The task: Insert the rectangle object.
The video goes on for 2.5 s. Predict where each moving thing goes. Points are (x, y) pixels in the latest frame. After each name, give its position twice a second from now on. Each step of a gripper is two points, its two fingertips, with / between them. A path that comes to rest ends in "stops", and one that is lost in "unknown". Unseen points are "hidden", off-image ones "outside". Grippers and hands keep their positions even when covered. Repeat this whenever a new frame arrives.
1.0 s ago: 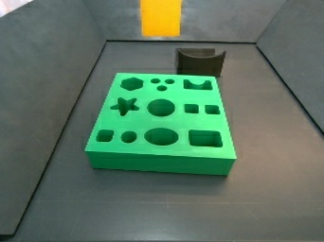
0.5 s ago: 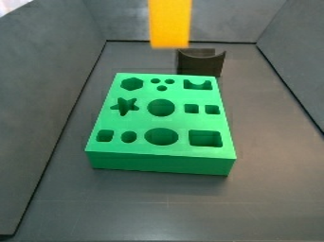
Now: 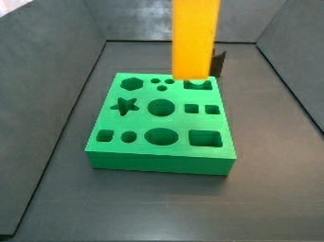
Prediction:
orange rectangular block: (194, 35) (214, 52) (227, 79) (226, 92) (219, 96) (214, 96)
gripper: outside (233, 35)/(202, 36) (249, 72)/(218, 72) (243, 82)/(213, 82) (239, 84)/(209, 83) (232, 84)/(203, 83)

